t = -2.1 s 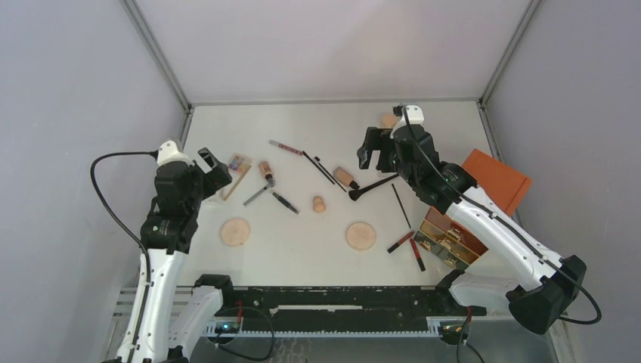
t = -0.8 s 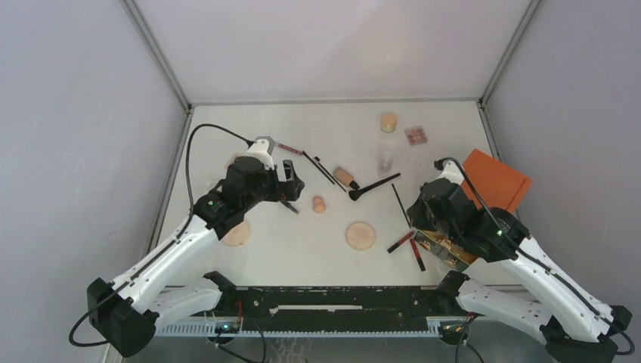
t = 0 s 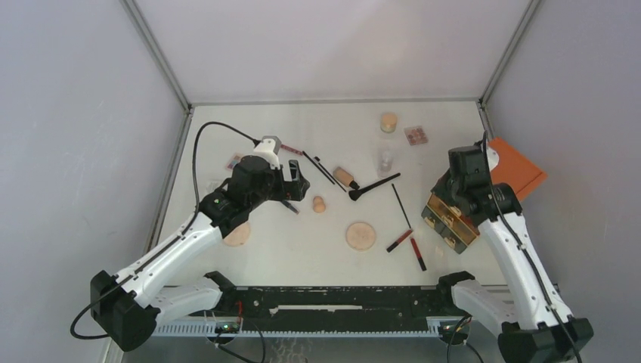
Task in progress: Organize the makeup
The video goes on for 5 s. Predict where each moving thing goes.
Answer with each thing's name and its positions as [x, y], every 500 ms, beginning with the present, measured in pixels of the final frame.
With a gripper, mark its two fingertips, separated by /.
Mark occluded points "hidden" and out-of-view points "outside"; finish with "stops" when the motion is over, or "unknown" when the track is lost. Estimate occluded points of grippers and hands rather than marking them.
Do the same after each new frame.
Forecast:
clear drawer with gold knob: [468, 203] [469, 198] [469, 198] [463, 193] [454, 187] stops
red lip gloss with black cap: [400, 241] [397, 238] [393, 233] [390, 231] stops
robot's left gripper: [282, 181]/[308, 183] [291, 177]/[317, 180] [305, 173]/[331, 177] [307, 173]/[333, 177] [325, 175]/[350, 180] [336, 180]/[359, 185] [343, 170]/[366, 172] [374, 172]/[391, 171] [425, 179]/[437, 176] [432, 188]/[441, 182] [436, 188]/[443, 183]
robot's right gripper: [437, 189]/[440, 191] [456, 165]/[473, 176] [442, 170]/[459, 180] [421, 153]/[437, 160] [439, 153]/[455, 162] [458, 164]/[476, 175] [447, 169]/[465, 178] [443, 170]/[462, 178] [452, 171]/[471, 180] stops

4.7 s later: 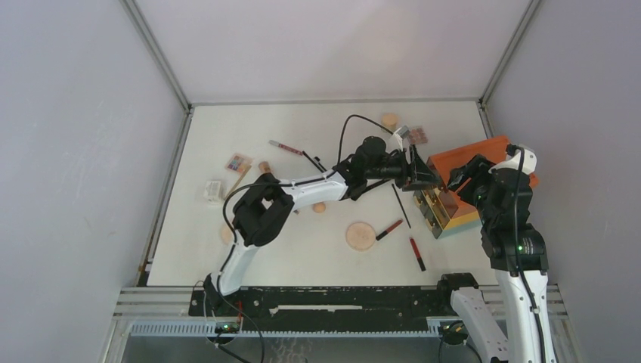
orange drawer organizer box: [474, 188] [474, 188] [474, 188] [474, 188] [474, 188] [474, 188] [474, 188] [473, 184] [473, 178] stops
clear drawer with gold knob: [454, 187] [454, 187] [448, 188] [430, 194] [422, 197] [422, 197] [422, 197] [424, 196] [429, 196] [432, 196] [435, 199]
robot's left gripper: [433, 187]/[442, 182] [437, 187]/[443, 183] [429, 189]/[432, 187] [401, 200]/[404, 199] [377, 199]/[393, 200] [336, 169]/[355, 171] [333, 174]/[352, 176] [331, 176]/[351, 179] [323, 180]/[343, 185] [315, 175]/[336, 180] [309, 172]/[331, 177]
robot's right gripper: [454, 170]/[473, 180] [454, 170]/[473, 180] [453, 170]/[472, 180] [452, 170]/[471, 179] [449, 169]/[465, 177] [438, 171]/[446, 174] [493, 178]/[512, 197] [495, 190]/[498, 195] [501, 164]/[506, 170] [431, 120]/[442, 124] [423, 142]/[434, 147]

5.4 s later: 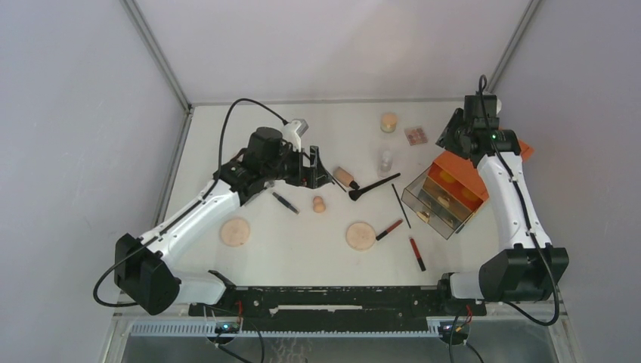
robot's left gripper: [309, 173]/[331, 178] [305, 171]/[327, 175] [308, 175]/[329, 178] [310, 177]/[331, 180] [310, 173]/[331, 177] [300, 171]/[323, 173] [248, 185]/[266, 182] [234, 186]/[251, 183] [232, 183]/[247, 181] [241, 183]/[249, 181] [244, 190]/[246, 189]
robot's right gripper: [440, 142]/[451, 148] [420, 153]/[433, 157] [456, 172]/[470, 185] [444, 176]/[456, 189] [452, 168]/[466, 180] [391, 153]/[409, 155] [357, 171]/[375, 170] [355, 173]/[373, 172] [355, 174]/[372, 173] stops

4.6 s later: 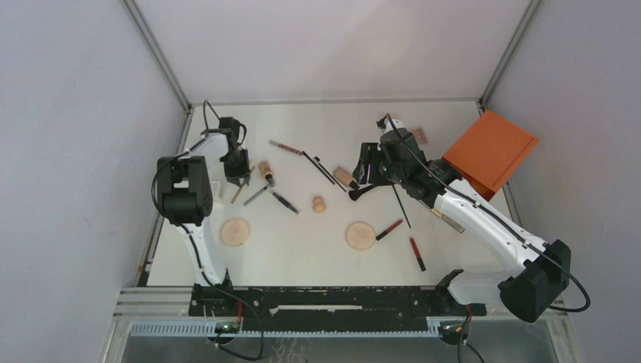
thin tan makeup pencil: [242, 185] [242, 185] [250, 164] [302, 160] [332, 166] [341, 169] [388, 177] [437, 185] [458, 187] [465, 185] [460, 191]
robot's left gripper: [241, 185]/[248, 184] [244, 189]/[244, 189] [247, 168]/[247, 168] [306, 163]/[306, 163] [333, 170]/[333, 170] [335, 174]/[341, 174] [321, 167]/[338, 171] stops
robot's right gripper: [355, 173]/[372, 173] [353, 173]/[369, 173] [363, 172]/[379, 173] [335, 158]/[349, 161] [324, 157]/[336, 159] [335, 156]/[335, 156] [440, 149]/[440, 149] [470, 174]/[470, 174] [470, 165]/[470, 165] [473, 161]/[473, 161] [467, 173]/[467, 173]

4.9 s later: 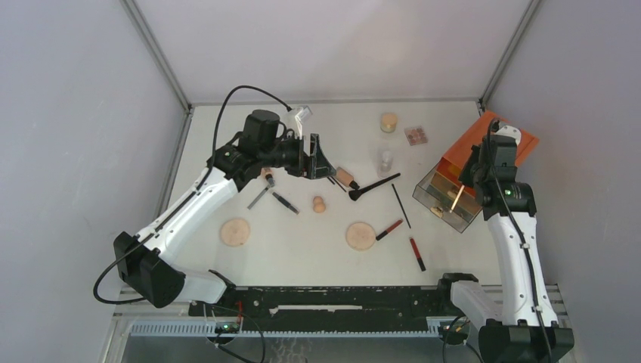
thin tan makeup pencil: [462, 191] [451, 191] [441, 192] [441, 192] [441, 192] [440, 196] [440, 201] [440, 203] [440, 203] [439, 204] [435, 191]
robot's right gripper: [469, 172]/[469, 172] [453, 174]/[453, 175] [448, 173]/[455, 175] [444, 182]/[451, 184] [439, 193]/[446, 195] [427, 203]/[433, 205] [438, 177]/[446, 178] [401, 172]/[411, 171] [437, 190]/[448, 193] [437, 197]/[439, 197] [440, 188]/[440, 188]

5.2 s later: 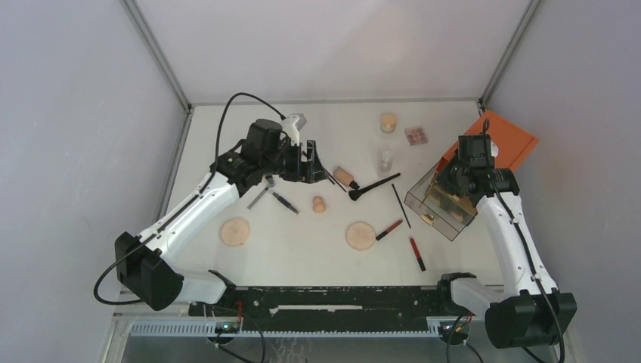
thin tan makeup pencil: [433, 183] [448, 194] [448, 195] [448, 195] [448, 195] hidden hidden hidden hidden [448, 195] [448, 195]
dark gray makeup pen: [285, 203] [285, 203] [285, 203] [289, 199] [298, 190] [322, 165] [328, 162] [336, 164] [396, 181] [438, 191] [435, 187]
robot's left gripper: [308, 173]/[328, 176] [303, 170]/[324, 172] [265, 186]/[288, 179] [274, 200]/[284, 195] [298, 180]/[298, 180] [325, 153]/[325, 153] [330, 151]/[330, 151] [324, 155]/[336, 152] [287, 158]/[307, 154] [276, 163]/[299, 159] [254, 194]/[280, 195]
robot's right gripper: [437, 182]/[437, 182] [433, 173]/[438, 177] [426, 158]/[433, 160] [417, 158]/[424, 160] [406, 157]/[414, 159] [349, 173]/[362, 173] [324, 170]/[333, 170] [328, 170]/[328, 170] [413, 178]/[413, 178] [438, 192]/[438, 192] [423, 186]/[439, 203]

